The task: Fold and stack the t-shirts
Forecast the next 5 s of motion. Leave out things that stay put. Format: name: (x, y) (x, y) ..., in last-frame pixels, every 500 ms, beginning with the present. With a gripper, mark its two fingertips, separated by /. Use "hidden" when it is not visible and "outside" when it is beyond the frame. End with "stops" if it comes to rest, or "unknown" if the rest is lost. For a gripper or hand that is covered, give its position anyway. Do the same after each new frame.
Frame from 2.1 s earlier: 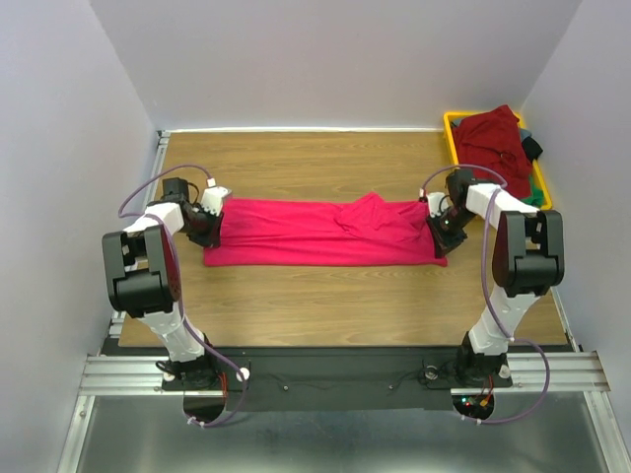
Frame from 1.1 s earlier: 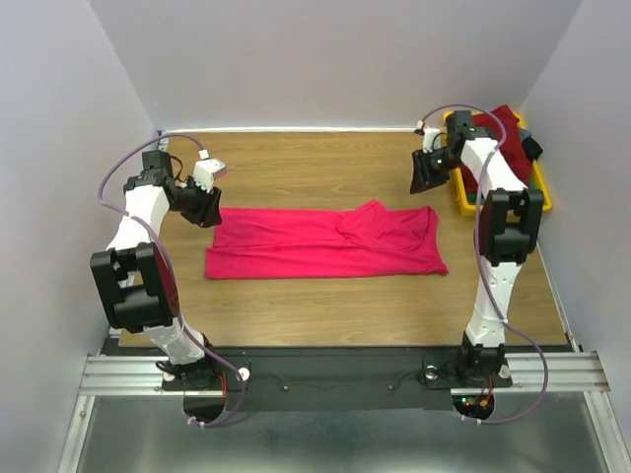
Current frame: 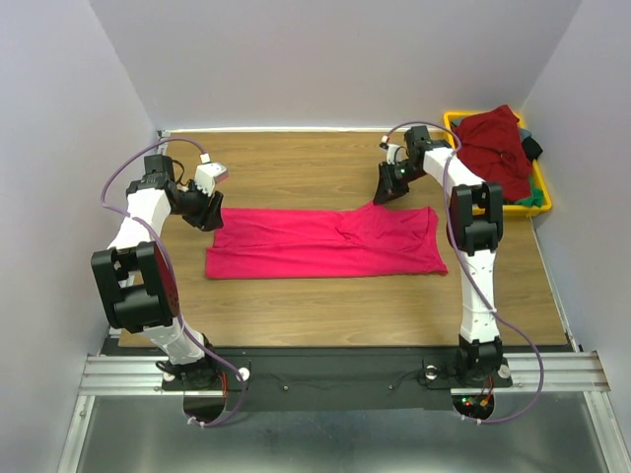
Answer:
pink t-shirt: (326, 242) (326, 242) (326, 243) (326, 243) (325, 242) (317, 233) (310, 225) (310, 225) (316, 227) (345, 234) (348, 232)
robot's left gripper: (213, 217)/(223, 224) (213, 217)/(223, 224) (214, 221)/(224, 228) (221, 219)/(230, 225) (235, 218)/(236, 220) (216, 235)/(216, 235) (248, 251)/(248, 251) (257, 233)/(257, 233) (270, 253)/(270, 253) (326, 285)/(326, 285) (327, 254)/(331, 271)
robot's right gripper: (374, 203)/(374, 203) (373, 201)/(373, 201) (367, 239)/(367, 239) (370, 240)/(380, 234) (402, 253)/(406, 252) (390, 205)/(394, 204) (384, 180)/(390, 178) (389, 186)/(394, 185) (385, 176)/(387, 176) (377, 163)/(379, 162) (367, 171)/(389, 164)

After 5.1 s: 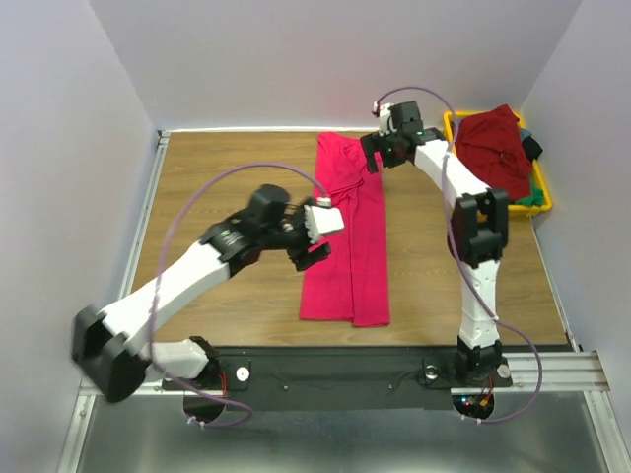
pink t-shirt: (348, 232) (348, 232) (348, 232) (348, 232) (348, 232) (347, 230) (347, 222) (347, 209) (348, 202) (348, 198) (348, 197)
robot's left gripper: (320, 230)/(328, 258) (299, 275)/(301, 288) (301, 309)/(297, 323) (310, 313)/(306, 327) (311, 312)/(306, 325) (310, 316)/(310, 316) (313, 308)/(313, 308) (313, 261)/(313, 261) (312, 229)/(312, 229) (316, 208)/(316, 208) (311, 196)/(313, 204)
robot's right gripper: (369, 169)/(394, 159) (385, 244)/(396, 227) (387, 304)/(392, 288) (385, 332)/(386, 311) (383, 321)/(383, 311) (383, 311)/(383, 311) (378, 284)/(378, 284) (386, 249)/(386, 249) (384, 224)/(384, 224) (383, 211)/(383, 211) (380, 208)/(386, 199)

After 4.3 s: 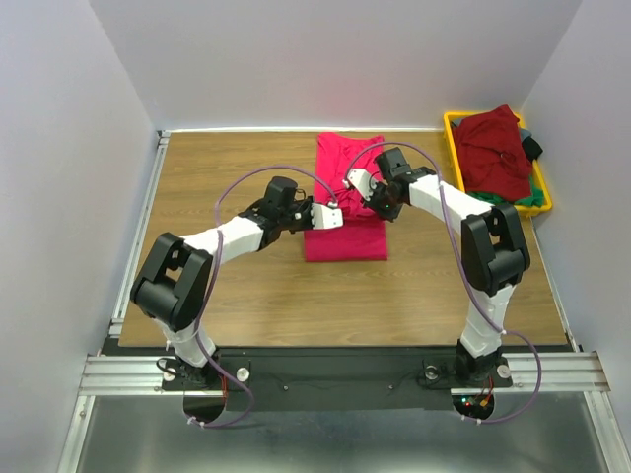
pink t-shirt: (348, 199) (348, 197) (348, 195) (348, 195) (348, 195) (346, 199) (341, 238) (338, 271) (336, 261) (333, 273) (330, 285)
robot's left gripper: (315, 213)/(315, 213) (315, 204)/(315, 206) (302, 184)/(306, 195) (318, 249)/(319, 265) (318, 245)/(318, 260) (319, 249)/(319, 249) (321, 277)/(321, 277) (309, 288)/(309, 288) (303, 241)/(303, 241) (300, 251)/(300, 251) (291, 253)/(292, 266)
robot's right gripper: (382, 216)/(382, 216) (381, 210)/(383, 206) (392, 198)/(399, 189) (383, 254)/(386, 247) (380, 255)/(384, 247) (385, 252)/(385, 252) (395, 279)/(395, 279) (389, 277)/(389, 277) (374, 237)/(374, 237) (370, 250)/(370, 250) (367, 240)/(371, 231)

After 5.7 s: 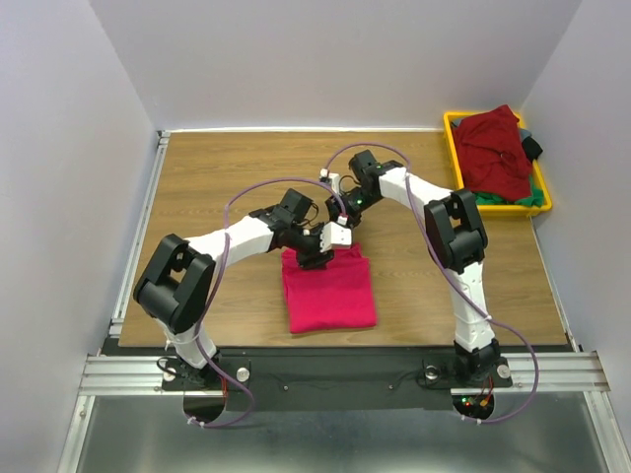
pink t-shirt: (329, 290) (329, 290) (328, 286) (325, 279) (324, 277) (324, 277) (324, 277) (324, 277) (325, 276) (327, 274) (328, 272)
robot's left gripper: (327, 255)/(327, 268) (328, 264)/(328, 264) (323, 247)/(323, 247) (319, 241)/(319, 242) (304, 214)/(308, 223) (322, 281)/(323, 290) (320, 281)/(321, 291) (319, 281)/(320, 290) (319, 282)/(319, 288) (311, 273)/(312, 279) (292, 244)/(294, 246)
robot's right gripper: (328, 241)/(332, 238) (327, 259)/(327, 259) (328, 266)/(328, 266) (340, 236)/(344, 233) (360, 209)/(367, 206) (351, 235)/(357, 233) (351, 247)/(356, 245) (354, 244)/(358, 243) (355, 238)/(355, 238) (357, 240)/(357, 240) (357, 233)/(357, 233)

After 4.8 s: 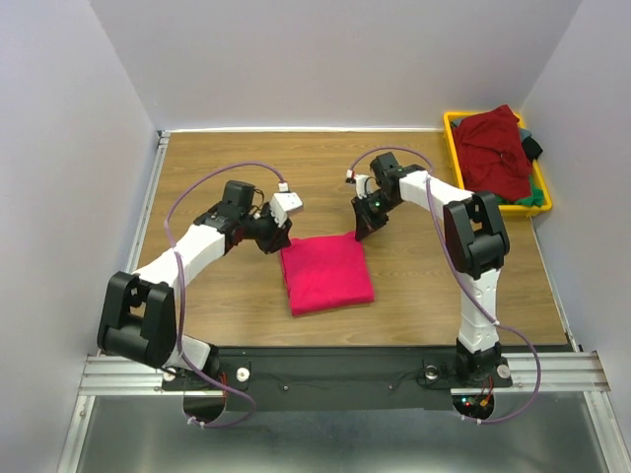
pink t-shirt: (327, 274) (330, 267) (323, 243) (321, 236) stops
robot's left gripper: (289, 239)/(292, 245) (294, 253)/(294, 254) (284, 208)/(285, 209) (307, 240)/(309, 242) (320, 260)/(321, 260) (297, 255)/(300, 255) (302, 267)/(304, 266) (304, 246)/(306, 246) (309, 238)/(311, 237) (307, 214)/(310, 215) (313, 209)/(315, 207)
robot's right gripper: (357, 239)/(357, 239) (356, 228)/(356, 228) (357, 204)/(364, 201) (345, 220)/(350, 220) (335, 258)/(336, 259) (346, 257)/(347, 257) (332, 276)/(333, 276) (334, 245)/(336, 245) (328, 248)/(330, 248) (335, 218)/(337, 218) (339, 210)/(341, 211)

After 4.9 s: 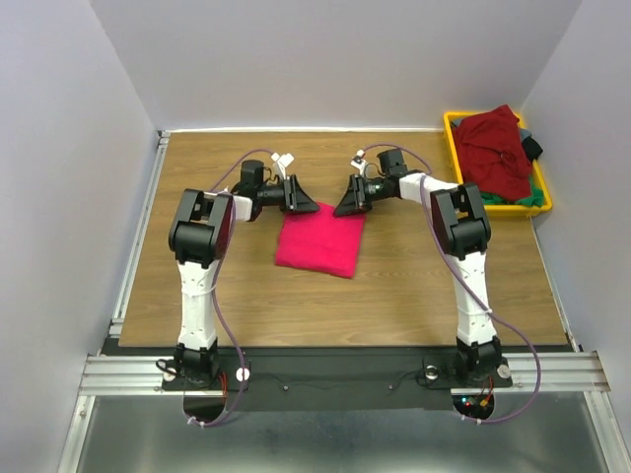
pink t-shirt: (320, 238) (325, 232) (327, 230) (327, 229) (311, 217) (265, 198) (229, 185) (218, 172) (208, 158) (202, 153) (197, 151)
robot's left gripper: (316, 208)/(319, 207) (291, 185)/(301, 185) (304, 179)/(331, 198) (314, 239)/(339, 254) (308, 228)/(334, 238) (252, 205)/(279, 212) (205, 190)/(231, 200) (192, 172)/(217, 180) (193, 165)/(217, 170) (188, 160)/(214, 167) (183, 156)/(208, 164)
robot's right gripper: (336, 214)/(338, 215) (345, 200)/(351, 203) (376, 178)/(398, 173) (415, 206)/(445, 203) (414, 211)/(444, 208) (414, 213)/(443, 210) (412, 216)/(441, 213) stops

